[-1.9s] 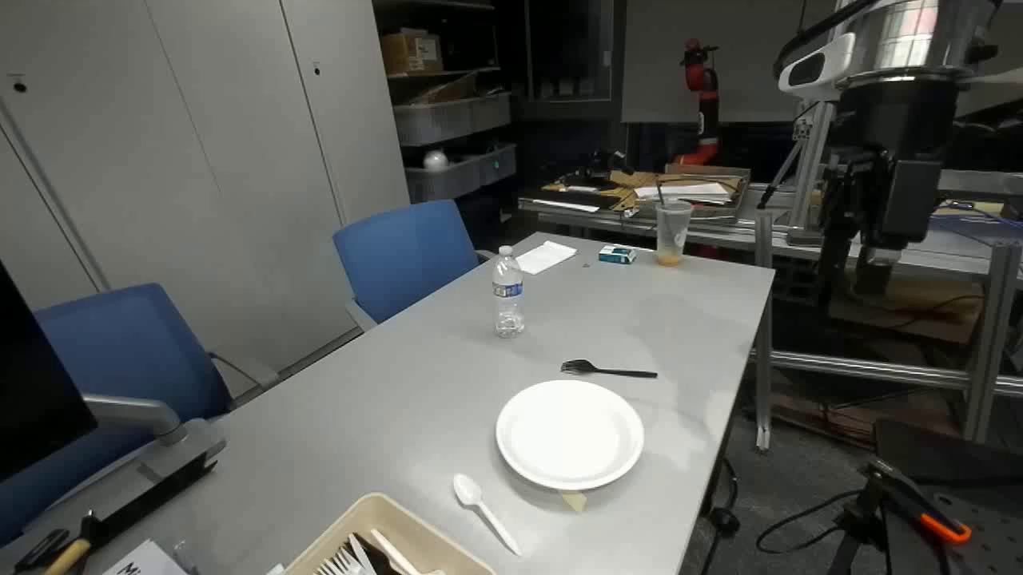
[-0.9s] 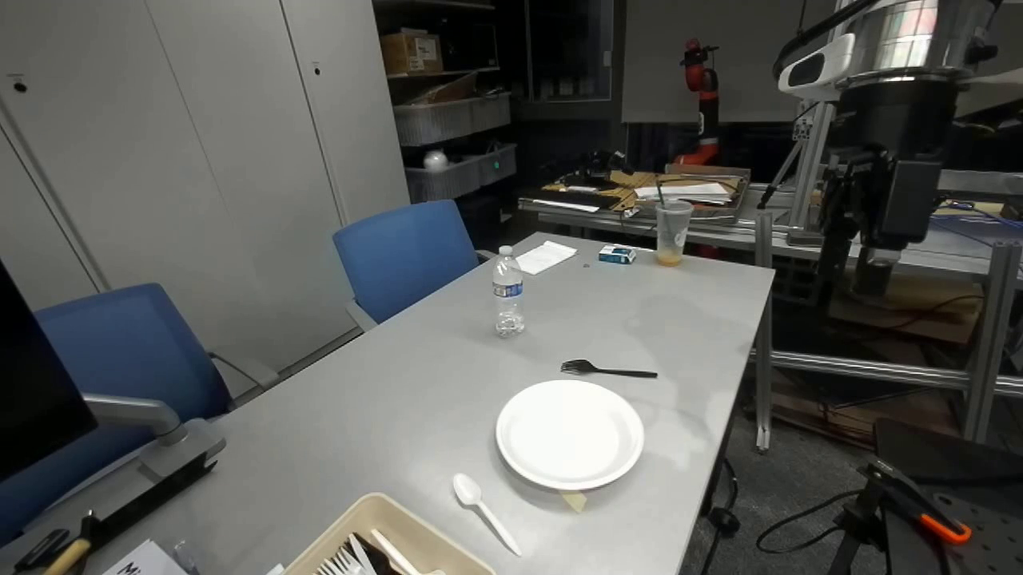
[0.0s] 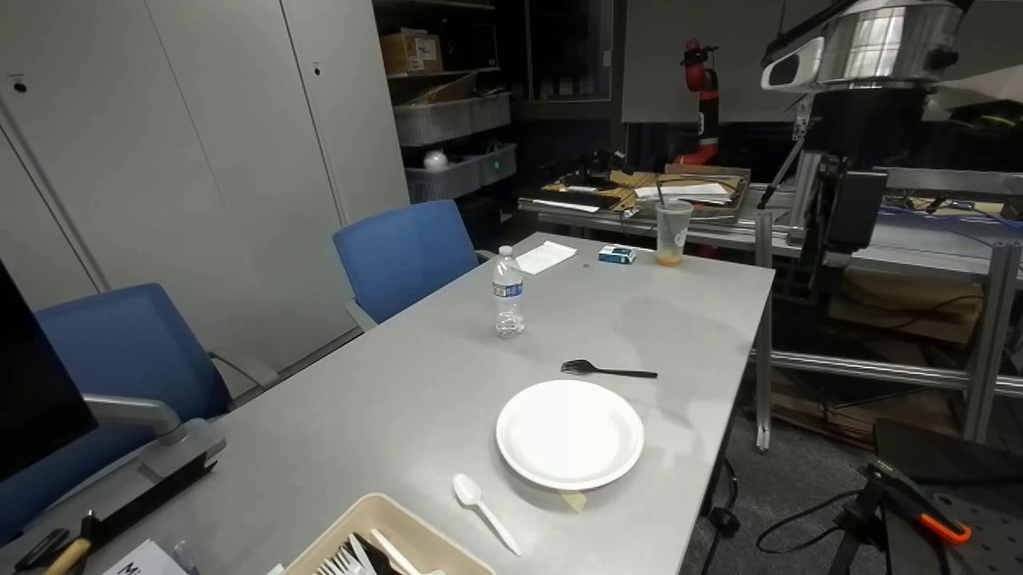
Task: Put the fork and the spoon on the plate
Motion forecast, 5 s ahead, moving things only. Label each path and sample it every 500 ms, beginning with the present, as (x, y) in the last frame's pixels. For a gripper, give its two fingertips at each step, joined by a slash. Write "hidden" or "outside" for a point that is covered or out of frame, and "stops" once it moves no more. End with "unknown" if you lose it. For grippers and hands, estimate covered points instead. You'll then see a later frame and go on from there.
gripper: (812, 263)/(824, 287) (761, 245)/(756, 276) (725, 237)/(715, 266) (725, 237)/(714, 266) (726, 241)/(714, 269) (696, 256)/(688, 286) (649, 263)/(643, 295) (629, 275)/(623, 308) (630, 277)/(624, 310) (629, 297)/(626, 331) (627, 304)/(626, 337)

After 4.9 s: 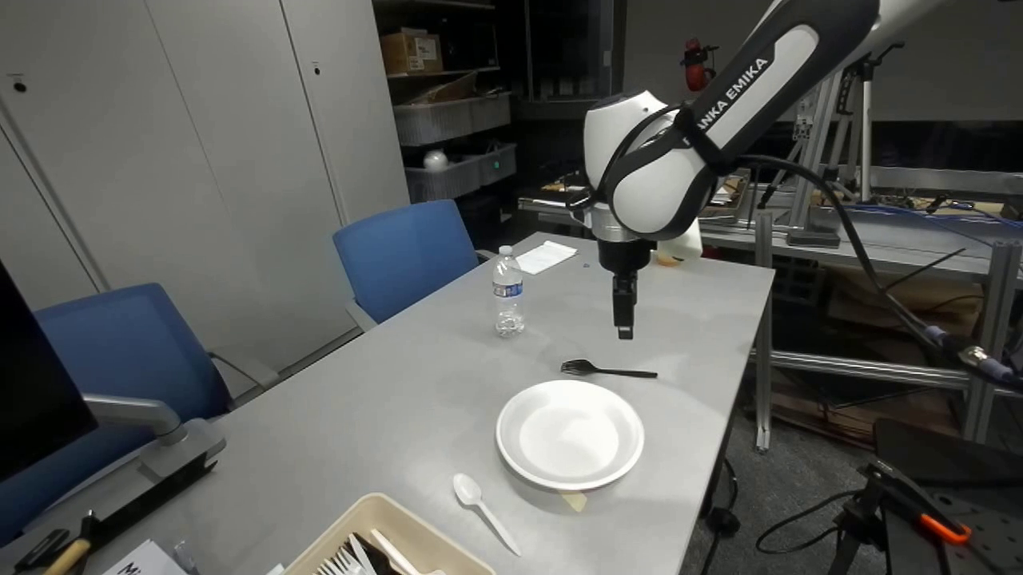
black plastic fork: (606, 371) (606, 371) (606, 371) (606, 371) (606, 371) (606, 371) (601, 367) (596, 363) (574, 369) (569, 386) (575, 399)
gripper: (629, 303)/(627, 336) (617, 313)/(615, 346) (597, 325)/(595, 357) (585, 328)/(583, 360) (585, 339)/(582, 372) (588, 351)/(585, 380) (588, 363)/(586, 373) (578, 361)/(578, 364) (550, 366)/(550, 369) (544, 386)/(544, 389) (550, 400)/(550, 403)

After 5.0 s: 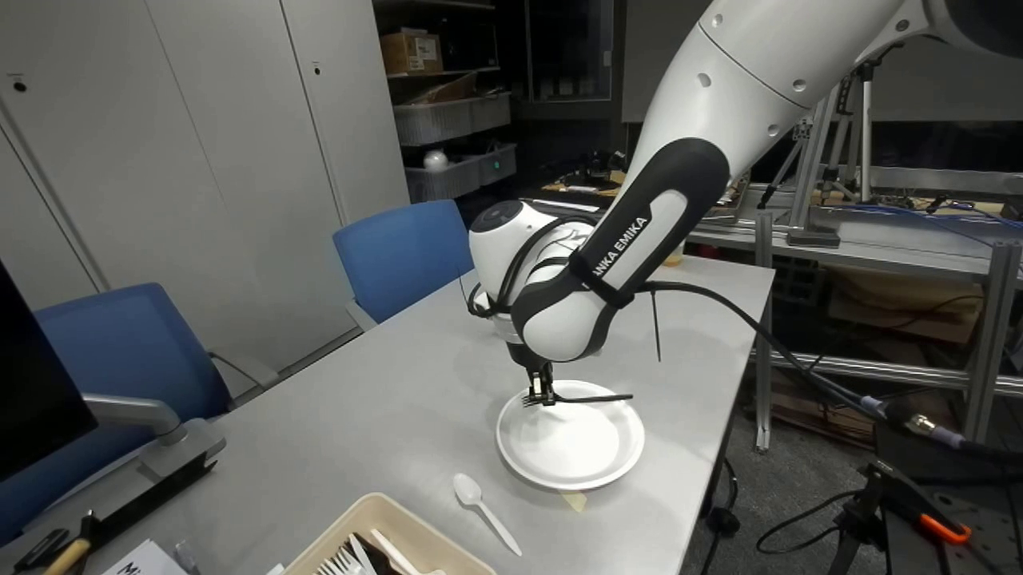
black plastic fork: (575, 399) (587, 410) stops
gripper: (550, 400)/(550, 403) (565, 409)/(565, 414) (571, 397)/(573, 428) (570, 390)/(574, 435) (551, 398)/(556, 446) (523, 413)/(530, 462) (501, 441)/(513, 493) (486, 452)/(501, 506) (479, 455)/(494, 510) (477, 455)/(491, 511) (443, 467)/(443, 535)

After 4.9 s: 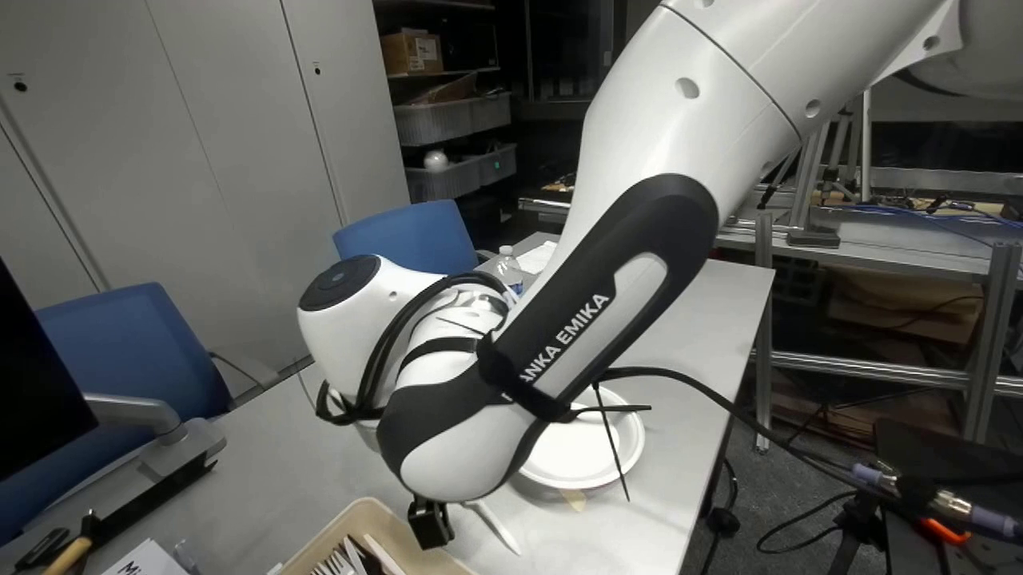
gripper: (445, 466)/(447, 533) (447, 443)/(441, 513) (457, 417)/(441, 482) (484, 416)/(465, 474) (483, 416)/(465, 475) (492, 422)/(467, 481) (500, 437)/(468, 501) (513, 468)/(478, 536) (525, 477)/(489, 542) (524, 490)/(487, 555) (509, 500)/(467, 562)

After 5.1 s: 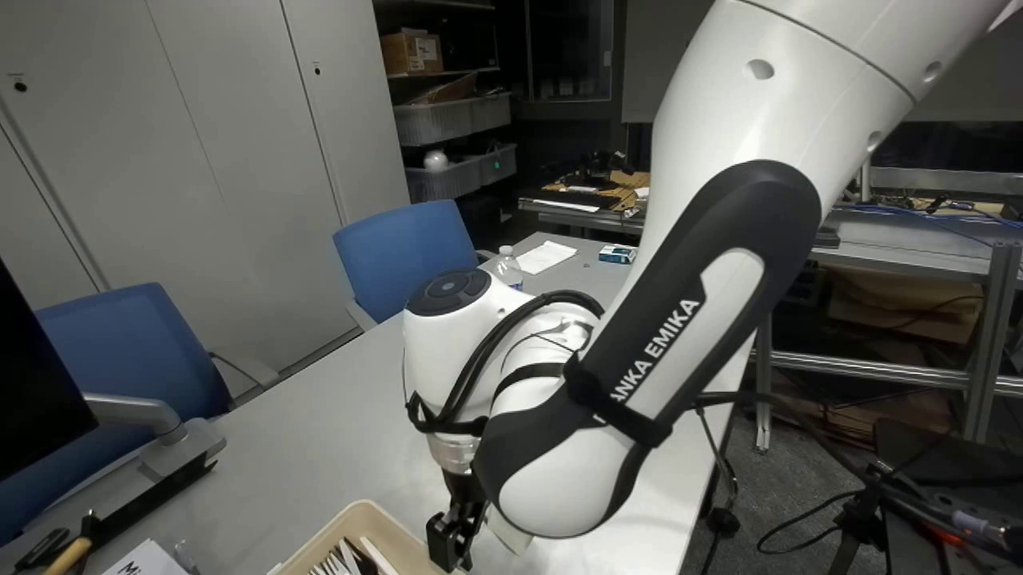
white plastic spoon: (484, 511) (484, 511) (484, 511) (484, 511) (477, 498) (466, 477) (471, 446) (504, 442) (534, 431) (553, 448) (565, 462)
gripper: (509, 500)/(466, 561) (508, 495)/(463, 551) (512, 495)/(468, 549) (507, 510)/(478, 545) (493, 523)/(489, 529) (483, 504)/(479, 508) (478, 450)/(474, 454) (515, 455)/(511, 459) (546, 437)/(542, 440) (569, 465)/(565, 468) (574, 472)/(570, 475)

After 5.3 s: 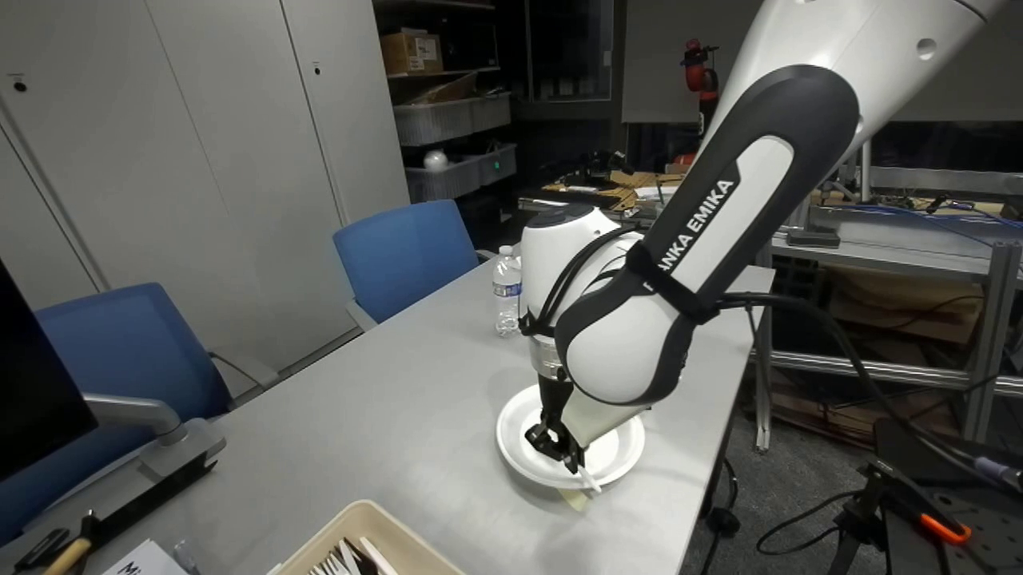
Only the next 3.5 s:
gripper: (577, 465)/(573, 468) (589, 455)/(560, 474) (591, 430)/(542, 462) (582, 386)/(540, 419) (604, 350)/(566, 382) (635, 333)/(598, 361) (654, 333)/(618, 358) (655, 334)/(618, 358)

